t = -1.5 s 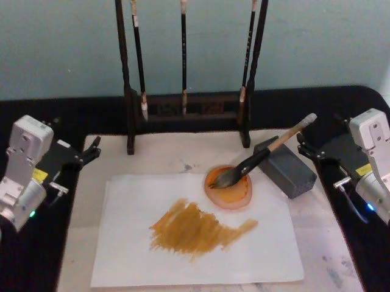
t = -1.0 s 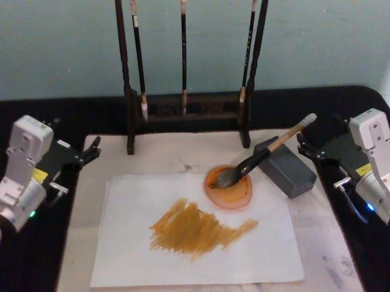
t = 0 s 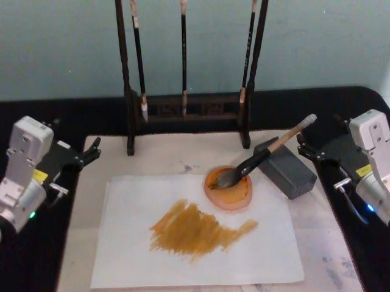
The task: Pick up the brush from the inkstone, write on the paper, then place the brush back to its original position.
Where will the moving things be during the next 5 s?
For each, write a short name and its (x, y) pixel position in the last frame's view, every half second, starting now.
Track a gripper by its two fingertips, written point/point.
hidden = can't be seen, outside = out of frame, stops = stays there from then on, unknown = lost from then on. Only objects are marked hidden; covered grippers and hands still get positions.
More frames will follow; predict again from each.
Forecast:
large calligraphy brush: (261, 156) (261, 156) (261, 156) (261, 156) (261, 156) (261, 156) (261, 156) (260, 155) (260, 150) (260, 142) (259, 133)
robot's right gripper: (299, 135)/(333, 115) (308, 131)/(343, 118) (309, 129)/(332, 139) (301, 116)/(316, 134) (293, 107)/(306, 127) (294, 107)/(306, 126) (297, 112)/(303, 122) (300, 116)/(302, 119) (300, 116)/(302, 120) (300, 116)/(302, 120) (300, 99)/(302, 102)

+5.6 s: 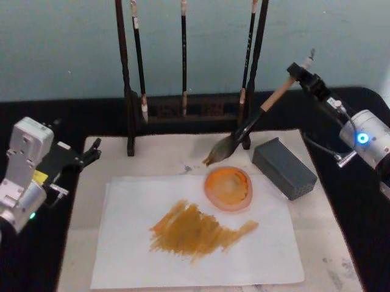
large calligraphy brush: (257, 117) (222, 117) (191, 137) (190, 139) (190, 140) (184, 142) (179, 149) (183, 158) (188, 168) (171, 171) (153, 175)
robot's right gripper: (294, 65)/(296, 68) (229, 56)/(234, 54) (178, 89)/(183, 83) (177, 90)/(181, 84) (176, 91)/(181, 85) (176, 91)/(181, 85) (150, 101)/(154, 94) (139, 136)/(143, 129) (170, 123)/(174, 118) (167, 113)/(171, 107) (132, 129)/(135, 122)

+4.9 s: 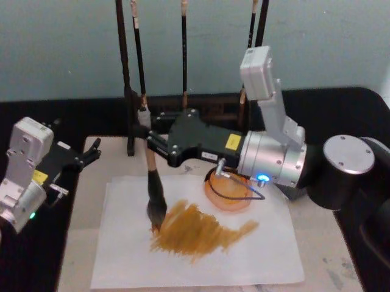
large calligraphy brush: (152, 172) (163, 177) (179, 168) (185, 159) (187, 146) (188, 133) (208, 128) (229, 121) (238, 119) (238, 119) (245, 107)
robot's right gripper: (134, 124)/(138, 117) (146, 133)/(150, 127) (170, 119)/(174, 113) (170, 118)/(174, 112) (173, 103)/(178, 97) (175, 78)/(180, 72) (197, 77)/(202, 71) (226, 66)/(231, 62) (236, 65)/(241, 60) (235, 65)/(240, 61) (250, 52)/(256, 49)

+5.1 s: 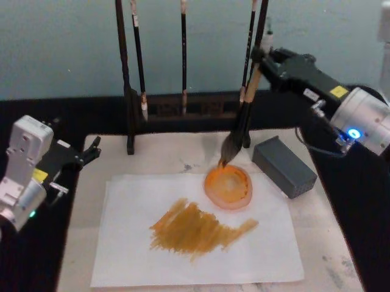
large calligraphy brush: (246, 104) (254, 102) (257, 135) (263, 150) (263, 152) stops
robot's right gripper: (259, 46)/(264, 44) (290, 49)/(294, 51) (304, 91)/(305, 95) (307, 111)/(309, 115) (305, 118)/(307, 122) (301, 111)/(303, 115) (298, 110)/(300, 113) (299, 112)/(301, 116) (301, 116)/(303, 120) (300, 114)/(303, 120) (296, 108)/(305, 125)

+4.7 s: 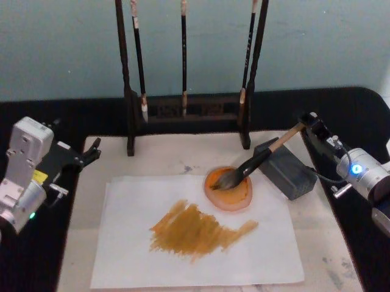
robot's right gripper: (298, 111)/(304, 122) (295, 106)/(307, 127) (302, 115)/(318, 136) (305, 117)/(340, 119) (290, 134)/(330, 124) (289, 140)/(329, 129) stops

